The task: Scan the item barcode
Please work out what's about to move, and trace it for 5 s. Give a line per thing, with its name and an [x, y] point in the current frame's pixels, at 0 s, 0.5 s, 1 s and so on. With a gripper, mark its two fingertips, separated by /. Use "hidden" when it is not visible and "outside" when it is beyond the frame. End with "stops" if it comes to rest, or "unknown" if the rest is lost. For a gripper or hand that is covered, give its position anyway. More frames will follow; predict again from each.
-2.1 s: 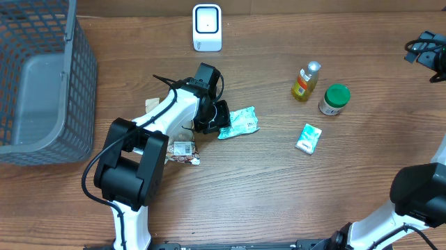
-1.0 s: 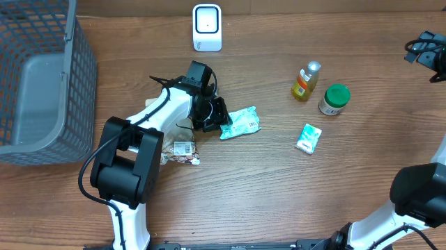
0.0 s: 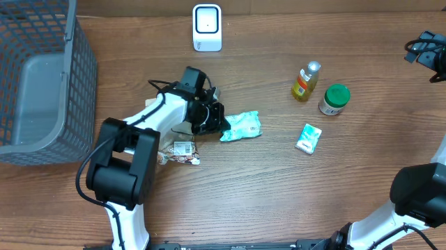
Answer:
teal wipes packet: [240, 126] [239, 136] [238, 141] [228, 135] [227, 135] [234, 142] [243, 153] [248, 159] [252, 164] stops
robot's left gripper: [227, 128]/[227, 128] [226, 133]/[226, 133] [224, 143]/[224, 143] [210, 134]/[210, 134] [211, 135]/[211, 135] [218, 141]/[219, 141] [227, 152]/[228, 152] [236, 163]/[236, 163] stops

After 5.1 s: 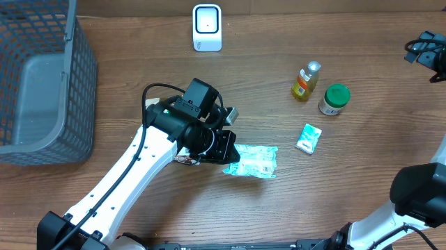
teal wipes packet: [251, 160] [251, 159] [251, 158] [247, 157] [238, 124] [230, 82] hidden [197, 6] [201, 7] [193, 6] [204, 11]
robot's left gripper: [235, 159]/[235, 159] [235, 158]/[235, 158] [236, 156]/[236, 156] [234, 156]/[234, 156] [229, 125]/[229, 125] [205, 78]/[206, 78] [175, 32]/[176, 32] [196, 7]/[196, 7] [198, 3]/[199, 3] [191, 3]/[191, 3] [198, 15]/[198, 15]

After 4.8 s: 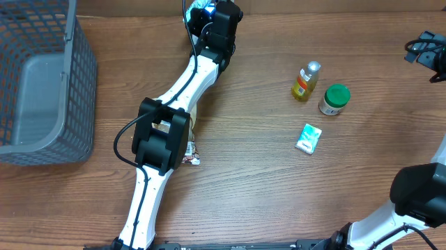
teal wipes packet: [200, 8] [211, 15] [215, 24] [229, 89] [248, 135] [261, 148] [273, 152] [283, 151] stops
robot's left gripper: [194, 12]/[194, 12] [209, 24]/[209, 24] [211, 31]/[211, 31] [220, 86]/[220, 86] [240, 136]/[241, 136] [252, 141]/[253, 141] [265, 148]/[267, 148] [278, 145]/[281, 146] [267, 144]/[293, 148] [257, 148]/[291, 153] [240, 138]/[276, 144]

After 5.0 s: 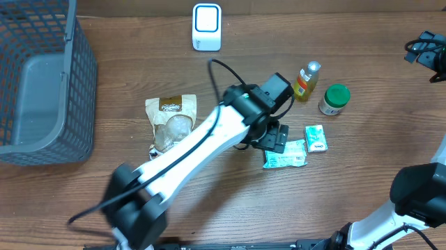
robot's left gripper: [240, 138]/[276, 144] [169, 125]/[209, 126] [140, 144]/[171, 138] [142, 133]/[168, 124] [147, 147]/[174, 137] [170, 153]/[197, 143] [160, 138]/[184, 125] [152, 137]/[177, 124] [151, 140]/[172, 126] [153, 135]/[171, 122] [152, 140]/[170, 127]

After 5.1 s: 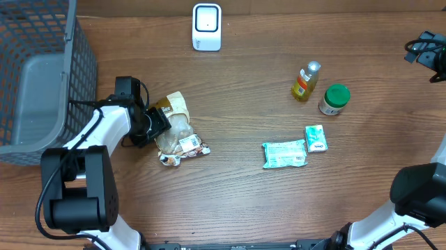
beige and brown snack pouch: [174, 129] [177, 131] [192, 139] [199, 143] [198, 144] [195, 145] [194, 140] [202, 135] [213, 134] [197, 58] hidden
robot's left gripper: [153, 139]/[169, 128] [160, 137]/[171, 129] [174, 144]/[186, 137] [179, 145]/[198, 137] [179, 145]/[193, 139] [175, 149]/[188, 144] [174, 147]/[179, 146] [196, 133]/[200, 132] [200, 131]/[203, 130] [177, 59]/[183, 59] [169, 11]/[175, 10]

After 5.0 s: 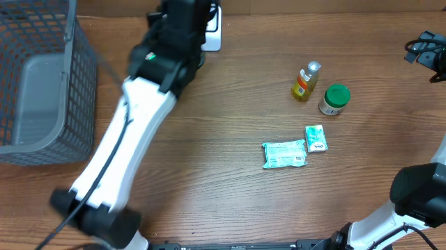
beige and brown snack pouch: hidden [195, 3] [200, 3] [206, 4] [207, 3] [219, 6] [229, 10] [227, 24] [234, 60] [242, 96] [246, 118]
robot's left gripper: [169, 11]/[175, 10] outside outside [216, 5]/[219, 8] outside [226, 6]/[229, 9] [234, 14]/[237, 16] [227, 25]/[230, 28] [221, 71]/[227, 72] [216, 110]/[248, 112] [217, 114]/[248, 116]

